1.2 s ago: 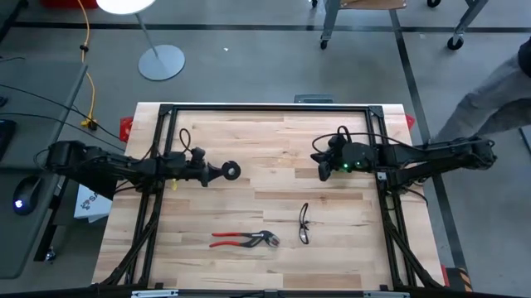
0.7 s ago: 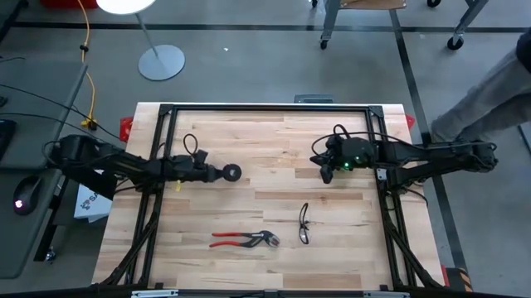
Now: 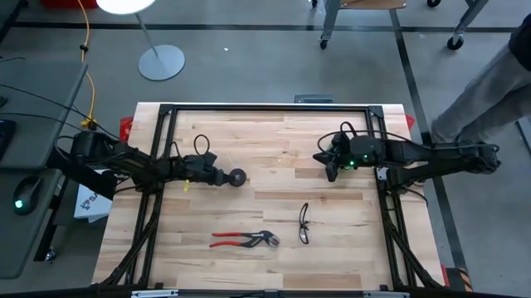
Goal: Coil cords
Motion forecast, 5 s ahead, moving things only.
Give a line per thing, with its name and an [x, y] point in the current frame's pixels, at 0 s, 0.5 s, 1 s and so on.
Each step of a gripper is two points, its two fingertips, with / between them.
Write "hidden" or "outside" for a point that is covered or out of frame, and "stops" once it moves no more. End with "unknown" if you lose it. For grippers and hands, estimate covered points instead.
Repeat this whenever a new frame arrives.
robot's left gripper: [232, 178]/[235, 179] [227, 177]/[232, 179] [225, 174]/[229, 177] [229, 161]/[231, 165] [217, 154]/[219, 161] [218, 173]/[218, 179] [215, 184]/[215, 185] stops
robot's right gripper: [313, 157]/[313, 157] [317, 155]/[317, 155] [318, 154]/[318, 154] [318, 153]/[318, 153] [319, 145]/[319, 145] [317, 141]/[317, 141] [323, 151]/[323, 151] [335, 157]/[335, 157] [331, 179]/[331, 179] [329, 170]/[329, 170] [329, 170]/[329, 170]

